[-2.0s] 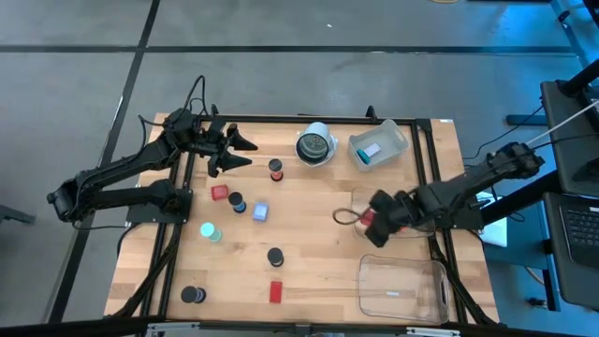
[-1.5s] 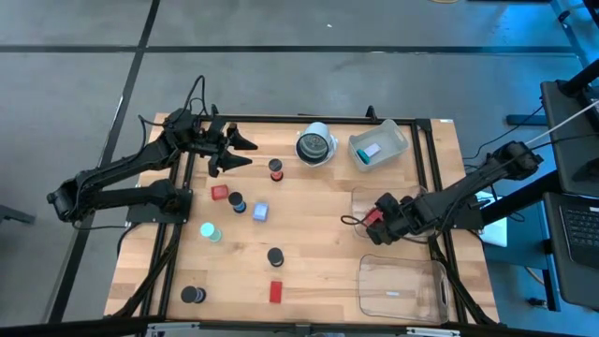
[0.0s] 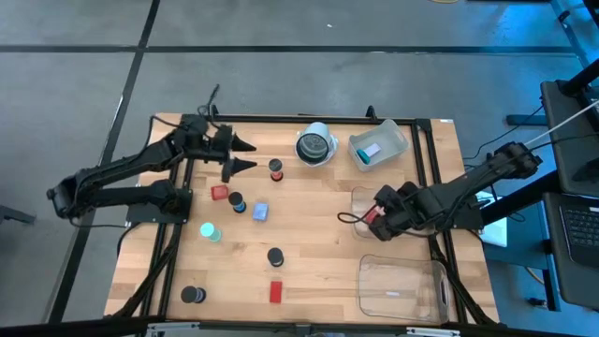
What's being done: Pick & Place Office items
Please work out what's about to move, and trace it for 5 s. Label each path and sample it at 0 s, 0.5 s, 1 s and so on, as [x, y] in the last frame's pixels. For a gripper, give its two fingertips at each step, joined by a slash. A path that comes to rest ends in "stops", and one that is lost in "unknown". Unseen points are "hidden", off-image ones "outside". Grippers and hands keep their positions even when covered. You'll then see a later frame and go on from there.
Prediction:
red block: [220, 192] [220, 192] [220, 192] [220, 192] [220, 192] [222, 191] [234, 167] [267, 159] [296, 160] [303, 157] [305, 151]
robot's left gripper: [256, 150]/[257, 164] [218, 172]/[224, 185] [212, 184]/[218, 198] [213, 183]/[219, 197] [212, 189]/[218, 203] [215, 190]/[219, 201] [224, 163]/[231, 174] [267, 149]/[273, 162] [297, 152]/[304, 165] [301, 151]/[307, 164] [304, 148]/[310, 161]
robot's right gripper: [376, 217]/[388, 202] [369, 207]/[382, 191] [369, 204]/[381, 188] [369, 203]/[381, 186] [369, 203]/[380, 186] [369, 203]/[380, 186] [347, 200]/[362, 189] [322, 171]/[335, 166] [314, 168]/[325, 157] [304, 161]/[316, 148] [300, 161]/[311, 147]

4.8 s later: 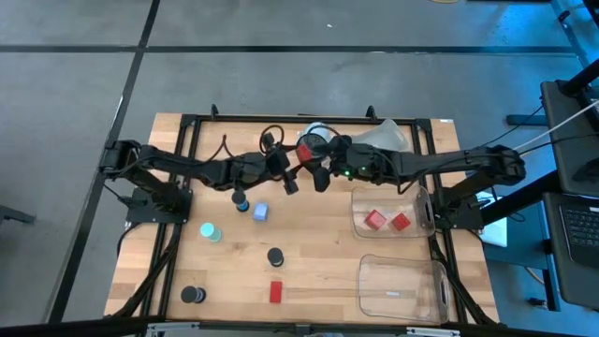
red block: [304, 153] [305, 149] [306, 145] [306, 144] [306, 144] [305, 144] [305, 143] [306, 145] [322, 148] [356, 182] [386, 198]
robot's left gripper: [302, 147]/[308, 160] [304, 145]/[311, 158] [305, 143]/[312, 156] [305, 142]/[311, 154] [304, 140]/[311, 153] [302, 138]/[310, 151] [301, 137]/[309, 150] [302, 138]/[312, 154] [293, 139]/[305, 157] [282, 152]/[293, 168] [279, 153]/[291, 169]
robot's right gripper: [301, 162]/[312, 149] [299, 157]/[311, 144] [298, 152]/[308, 143] [300, 149]/[308, 142] [300, 149]/[307, 143] [301, 148]/[306, 145] [301, 148]/[306, 145] [300, 150]/[305, 147] [321, 143]/[326, 140] [356, 190]/[360, 186] [383, 211]/[389, 206]

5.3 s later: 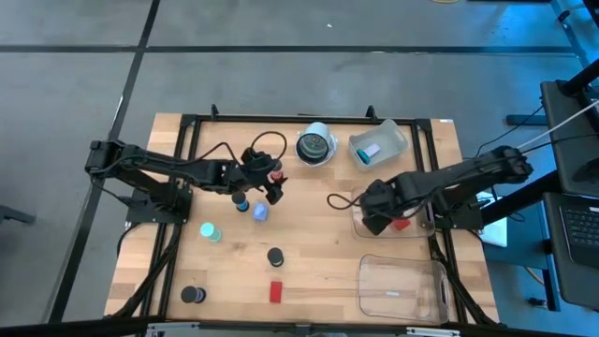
robot's left gripper: [276, 163]/[287, 178] [274, 166]/[286, 183] [272, 169]/[282, 185] [271, 168]/[281, 185] [271, 168]/[281, 185] [271, 168]/[281, 185] [271, 168]/[281, 185] [273, 178]/[281, 196] [259, 175]/[269, 192] [256, 158]/[268, 173] [267, 155]/[276, 170]
robot's right gripper: [383, 216]/[388, 211] [385, 216]/[391, 210] [382, 211]/[388, 206] [378, 206]/[384, 201] [376, 205]/[381, 199] [372, 205]/[377, 199] [371, 208]/[379, 198] [374, 195]/[385, 182] [368, 195]/[377, 180] stops

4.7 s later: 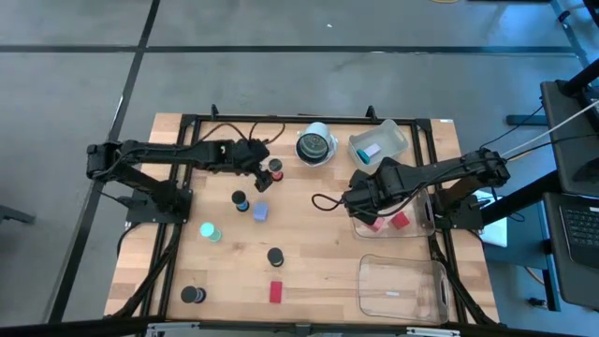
red sand timer: [276, 169] [276, 169] [276, 169] hidden hidden [298, 199] hidden [315, 221] stops
robot's left gripper: [263, 159]/[273, 174] [269, 152]/[279, 167] [277, 156]/[284, 173] [279, 163]/[284, 176] [287, 175]/[291, 185] [311, 202]/[313, 214] [323, 214]/[323, 226] [321, 212]/[322, 228] [300, 202]/[300, 219] [266, 184]/[271, 202] [252, 182]/[258, 199]
robot's right gripper: [369, 197]/[377, 182] [369, 197]/[377, 181] [367, 197]/[376, 182] [367, 197]/[376, 182] [367, 197]/[376, 182] [367, 197]/[376, 182] [367, 197]/[376, 182] [366, 197]/[376, 182] [352, 201]/[360, 185] [321, 213]/[323, 192] [313, 233]/[310, 211]

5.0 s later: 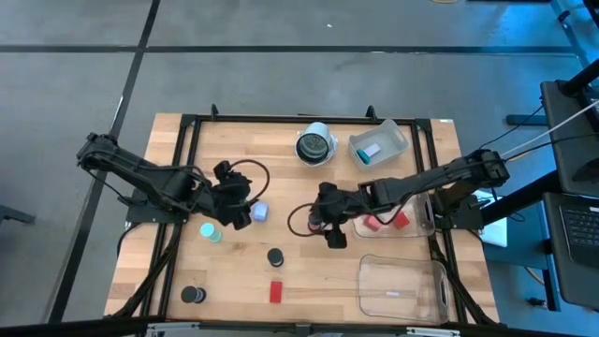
red sand timer: [315, 221] [315, 221] [315, 221] [319, 222] [332, 231] [353, 247] [374, 263] [382, 271] [375, 273] stops
robot's left gripper: [252, 182]/[258, 199] [250, 180]/[258, 196] [250, 179]/[258, 195] [250, 179]/[258, 195] [250, 177]/[258, 193] [248, 170]/[258, 186] stops
robot's right gripper: [313, 233]/[310, 211] [310, 231]/[309, 210] [311, 229]/[311, 213] [311, 229]/[312, 217] [335, 230]/[339, 220] [377, 267]/[384, 260] [388, 272]/[393, 259] [373, 272]/[376, 258] [368, 281]/[372, 267] [370, 284]/[375, 267] [373, 278]/[380, 256]

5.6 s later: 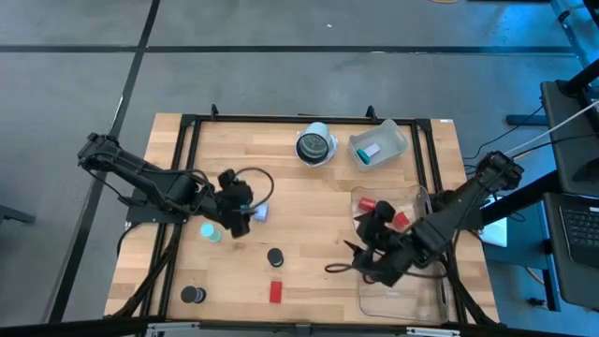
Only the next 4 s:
blue sand timer: hidden hidden hidden hidden hidden hidden [244, 198] [257, 193] [279, 185]
robot's left gripper: [253, 195]/[258, 212] [234, 186]/[244, 200] [231, 183]/[242, 196] [235, 186]/[246, 199] [236, 187]/[247, 200] [237, 191]/[247, 204] [238, 193]/[246, 202] [252, 176]/[260, 186] [270, 173]/[273, 188]
robot's right gripper: [345, 241]/[355, 219] [340, 232]/[349, 210] [336, 234]/[345, 212] [335, 231]/[343, 209] [335, 233]/[343, 211] [335, 232]/[343, 210] [333, 226]/[342, 205] [320, 215]/[331, 193] [304, 202]/[314, 177]

